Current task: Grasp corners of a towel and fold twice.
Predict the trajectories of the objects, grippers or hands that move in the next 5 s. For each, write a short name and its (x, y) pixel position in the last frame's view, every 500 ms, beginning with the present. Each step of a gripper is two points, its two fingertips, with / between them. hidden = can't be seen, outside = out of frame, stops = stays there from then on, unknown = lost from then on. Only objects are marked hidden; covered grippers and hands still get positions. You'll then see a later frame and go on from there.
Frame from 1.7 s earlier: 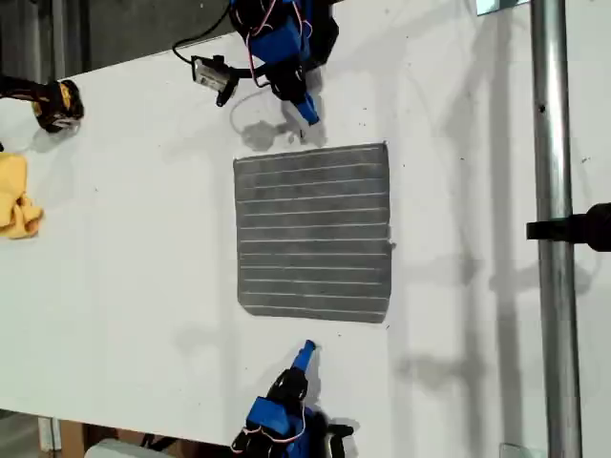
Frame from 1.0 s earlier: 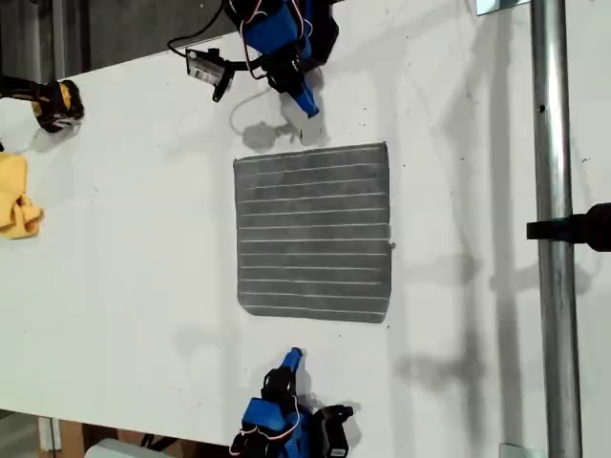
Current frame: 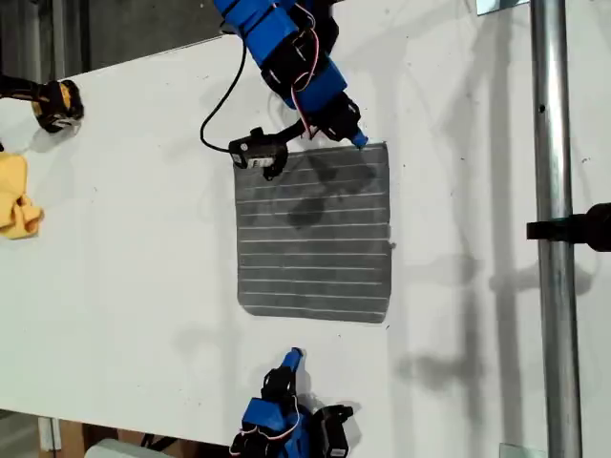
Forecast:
robot's left gripper: (298, 347)/(298, 347) (301, 347)/(301, 348) (302, 347)/(302, 348) (303, 347)/(302, 348) (300, 352)/(300, 353) (356, 302)/(354, 305) (364, 301)/(362, 304) (367, 306)/(349, 323) (372, 293)/(352, 312) (371, 296)/(356, 316) (375, 295)/(372, 299)
robot's right gripper: (360, 147)/(360, 147) (359, 142)/(345, 125) (364, 146)/(349, 123) (370, 148)/(363, 135) (368, 151)/(368, 151) stops

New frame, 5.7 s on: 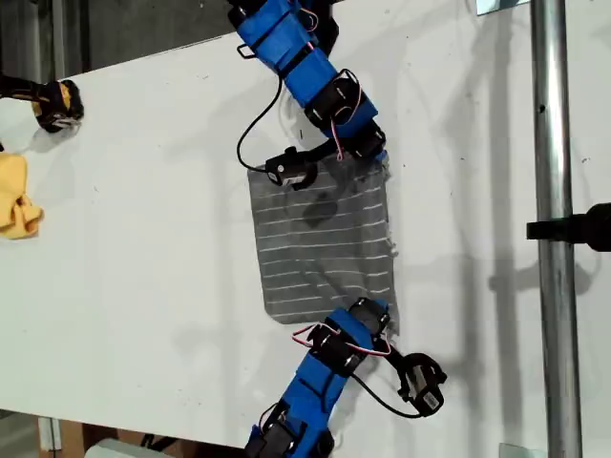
gray striped towel: (324, 239) (308, 250) (301, 251) (296, 251) (296, 252) (297, 252) (300, 252) stops
robot's left gripper: (388, 312)/(387, 314) (338, 315)/(337, 316) (297, 318)/(297, 319) (290, 318)/(290, 319) (310, 313)/(310, 315) (327, 316)/(327, 317) (327, 330)/(325, 345) (311, 354)/(313, 363) (310, 345)/(311, 354) stops
robot's right gripper: (378, 149)/(378, 148) (325, 157)/(325, 157) (277, 175)/(277, 175) (273, 175)/(272, 175) (301, 165)/(301, 164) (304, 162)/(304, 161) (297, 142)/(287, 122) (266, 131)/(264, 109) (288, 125)/(292, 108) (285, 130)/(287, 125) (292, 160)/(290, 130)

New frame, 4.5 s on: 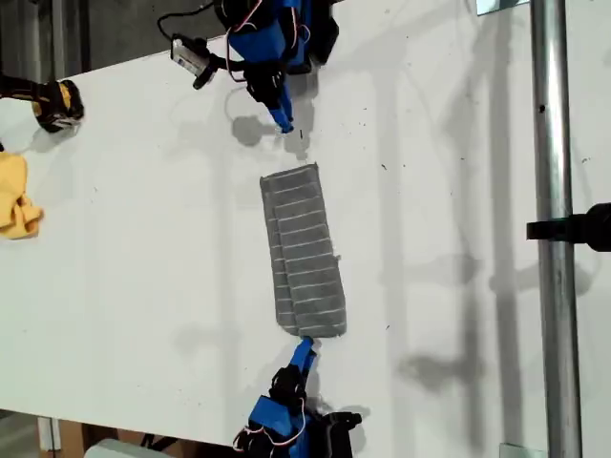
gray striped towel: (303, 253) (303, 253) (303, 257) (301, 252) (298, 205) (296, 182) (295, 196) (294, 217) stops
robot's left gripper: (310, 345)/(311, 353) (313, 347)/(313, 355) (316, 349)/(316, 357) (319, 351)/(319, 359) (320, 352)/(319, 359) (321, 353)/(320, 361) (321, 353)/(320, 361) (321, 353)/(320, 361) (321, 353)/(321, 361) (321, 353)/(321, 361) (315, 347)/(316, 352)
robot's right gripper: (286, 128)/(288, 121) (292, 161)/(290, 131) (292, 180)/(286, 147) (288, 196)/(288, 195) (286, 149)/(286, 148) (285, 120)/(286, 120) (284, 184)/(284, 183) (288, 226)/(287, 220) (282, 226)/(280, 209) (241, 218)/(243, 208) (281, 145)/(282, 143)

